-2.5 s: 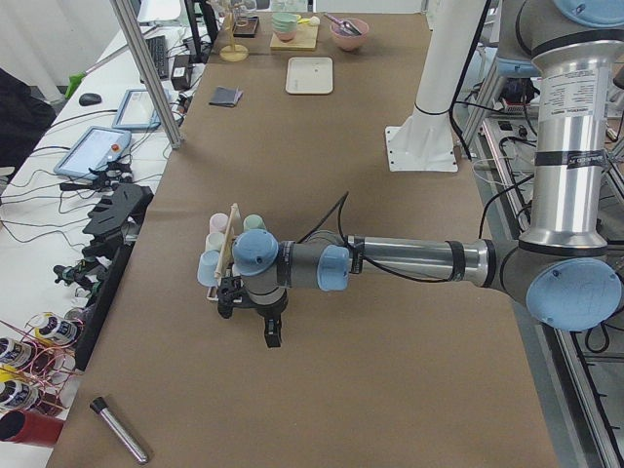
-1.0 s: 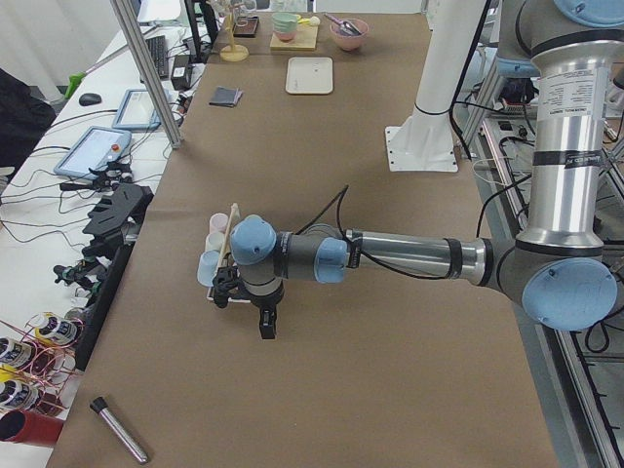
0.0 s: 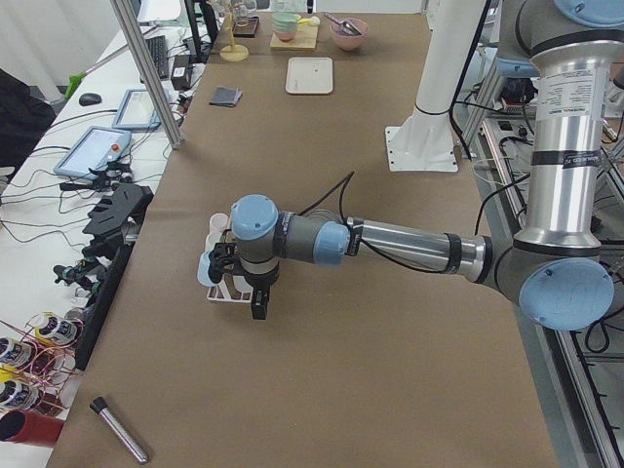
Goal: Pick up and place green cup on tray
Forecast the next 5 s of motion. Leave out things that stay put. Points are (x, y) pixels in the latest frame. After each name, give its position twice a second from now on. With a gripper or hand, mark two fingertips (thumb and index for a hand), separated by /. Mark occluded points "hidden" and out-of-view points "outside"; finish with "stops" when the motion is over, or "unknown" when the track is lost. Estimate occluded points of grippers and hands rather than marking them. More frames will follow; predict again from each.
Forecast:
robot's left gripper: (264, 318)/(269, 285) (251, 261)/(264, 234) (244, 209)/(269, 197) (253, 191)/(282, 196) (270, 182)/(295, 198) (289, 194)/(307, 218) (287, 200)/(297, 224) (273, 206)/(282, 229) (270, 209)/(276, 230) (265, 213)/(271, 234) (257, 213)/(264, 234)
robot's right gripper: (311, 14)/(311, 7) (307, 24)/(305, 17) (293, 35)/(294, 29) (296, 42)/(297, 38) (295, 49)/(296, 45) (294, 58)/(296, 54) (305, 55)/(307, 51) (308, 60)/(310, 56) stops

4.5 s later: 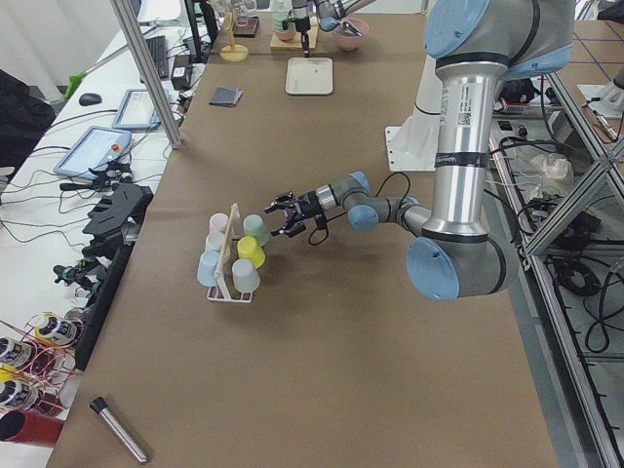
green cup: (255, 230) (255, 230) (255, 230) (255, 230) (255, 230) (254, 228) (251, 224) (247, 219) (247, 209) (249, 192) (252, 174)
cream tray: (309, 75) (309, 75) (308, 75) (307, 76) (305, 77) (300, 80) (289, 84) (278, 88) (274, 102) (276, 116) (280, 130)
robot's left gripper: (265, 213)/(271, 234) (257, 213)/(264, 234) (254, 218)/(261, 239) (252, 219)/(259, 240) (251, 222)/(258, 243) (249, 223)/(256, 243) (246, 221)/(250, 235) (242, 215)/(246, 229) (242, 206)/(245, 221) (245, 199)/(248, 214) (248, 172)/(250, 191)
robot's right gripper: (309, 60)/(309, 59) (308, 60)/(308, 59) (308, 61)/(308, 60) (309, 62)/(309, 61) (308, 62)/(308, 62) (300, 63)/(300, 63) (289, 66)/(289, 66) (278, 70)/(278, 70) (274, 81)/(274, 80) (276, 96)/(276, 96) (280, 109)/(281, 109)

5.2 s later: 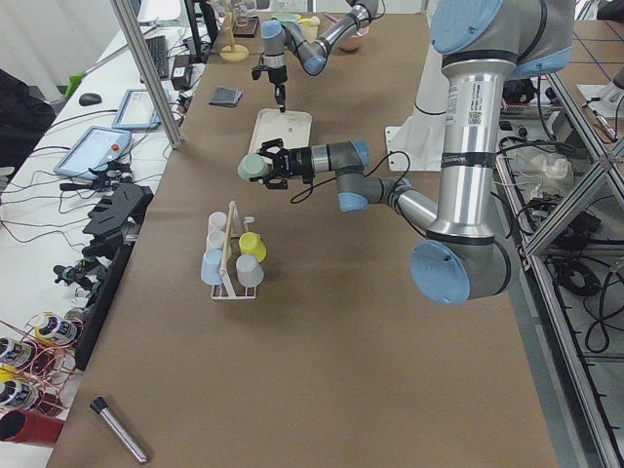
green cup: (253, 168) (257, 140) (279, 137) (294, 134) (306, 132) (306, 135) (296, 135) (293, 134) (292, 133) (295, 133) (299, 135)
cream tray: (281, 135) (288, 143) (296, 147) (299, 148) stops
robot's left gripper: (248, 160)/(249, 181) (249, 132)/(254, 152) (269, 133)/(280, 140) (287, 131)/(299, 130) (298, 134)/(311, 129) (300, 139)/(313, 131) (289, 137)/(301, 130) (284, 137)/(296, 131) (286, 135)/(298, 129) (291, 136)/(303, 130) (292, 135)/(304, 129)
robot's right gripper: (283, 113)/(283, 113) (289, 118)/(289, 118) (295, 122)/(295, 122) (299, 123)/(299, 122) (299, 124)/(299, 120) (296, 121)/(298, 113) (289, 111)/(293, 103) (279, 99)/(284, 90) (272, 83)/(276, 73) (275, 68)/(277, 57) (281, 54)/(281, 44)

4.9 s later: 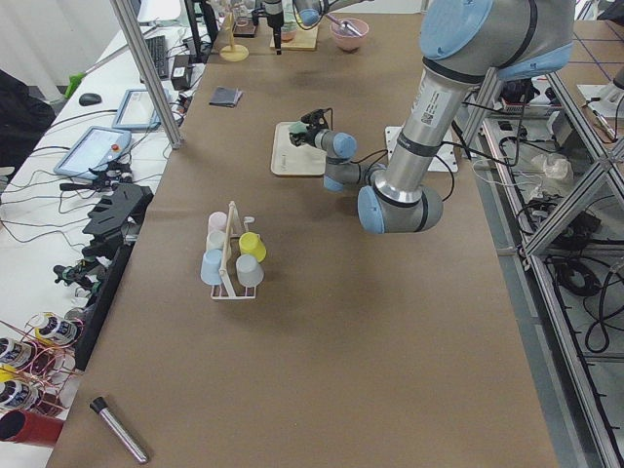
human hand: outside outside outside outside outside outside outside outside outside (54, 118)/(53, 124) (61, 104)/(64, 109)
robot's left gripper: (292, 135)/(304, 129) (290, 136)/(307, 129) (290, 133)/(308, 126) (290, 116)/(309, 109) (267, 103)/(285, 96) (238, 102)/(256, 97) (224, 123)/(243, 119) (205, 186)/(223, 174) (214, 249)/(223, 222) (250, 297)/(246, 265) (268, 321)/(261, 288)
robot's right gripper: (280, 58)/(280, 47) (288, 34)/(288, 24) (299, 8)/outside (302, 6)/outside (303, 11)/(303, 2) (299, 17)/(298, 9) stops

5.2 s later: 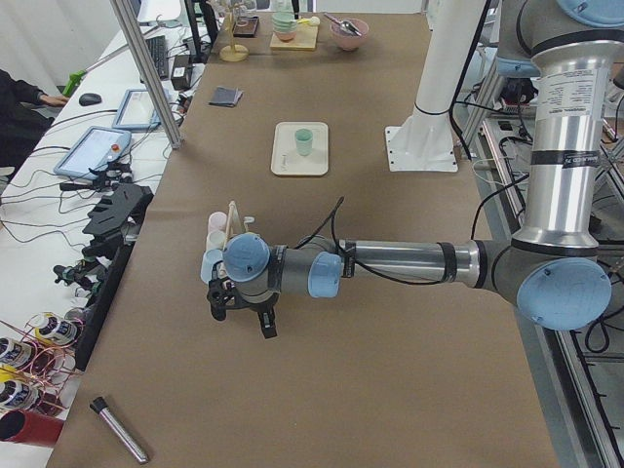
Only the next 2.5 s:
human hand: (64, 97)/(70, 101) (66, 93)/(72, 97) (67, 89)/(73, 93) (69, 85)/(75, 90) (70, 81)/(76, 87) (70, 79)/(77, 86)
robot's left gripper: (270, 327)/(265, 294) (275, 334)/(270, 300) (274, 333)/(270, 299) (273, 342)/(272, 308) stops

